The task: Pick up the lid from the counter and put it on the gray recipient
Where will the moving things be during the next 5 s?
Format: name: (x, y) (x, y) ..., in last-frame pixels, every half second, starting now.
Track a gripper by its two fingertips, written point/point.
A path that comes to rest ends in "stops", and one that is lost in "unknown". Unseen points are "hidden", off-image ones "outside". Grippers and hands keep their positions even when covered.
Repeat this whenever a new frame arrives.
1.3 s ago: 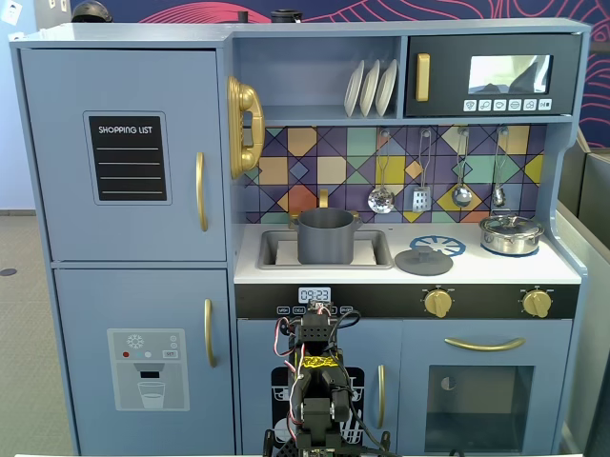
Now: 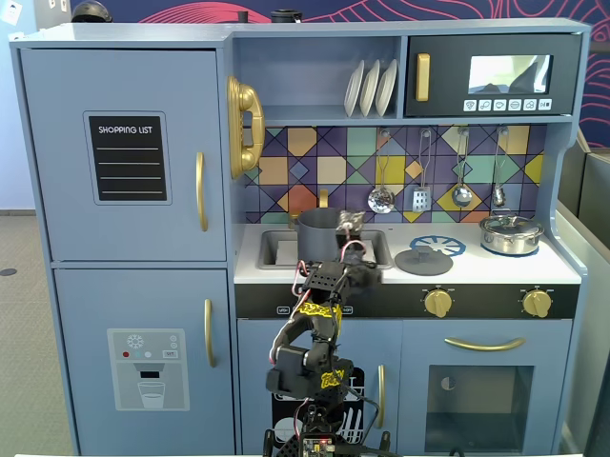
gray lid: (423, 261) (423, 261) (423, 261) (423, 261) (424, 260) (426, 256) (428, 252) (412, 219) (365, 206) (335, 207) (328, 212)
black robot gripper: (358, 267)/(367, 268) (388, 253)/(412, 249) (398, 258)/(419, 255) (410, 256)/(431, 254) (420, 254)/(440, 252) (422, 249)/(437, 248) (425, 245)/(434, 244) (408, 212)/(417, 212) (360, 198)/(369, 198) (330, 199)/(338, 199) (323, 204)/(331, 204)

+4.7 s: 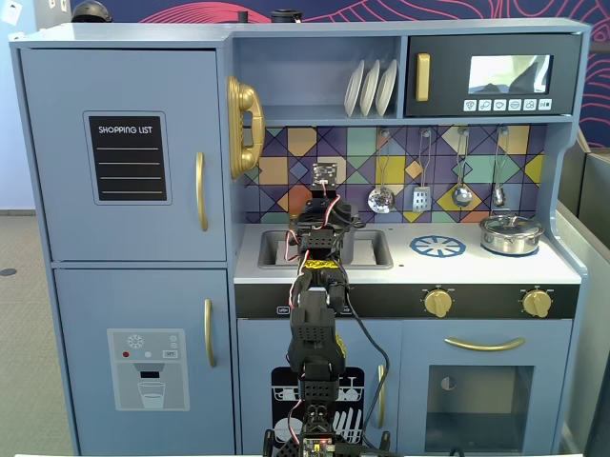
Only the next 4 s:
black robot gripper: (324, 202)/(333, 202) (322, 205)/(331, 205) (322, 206)/(337, 206) (322, 207)/(343, 207) (317, 234)/(334, 234) (314, 303)/(324, 303) (315, 319)/(322, 319) (318, 328)/(324, 328) (318, 328)/(324, 328)

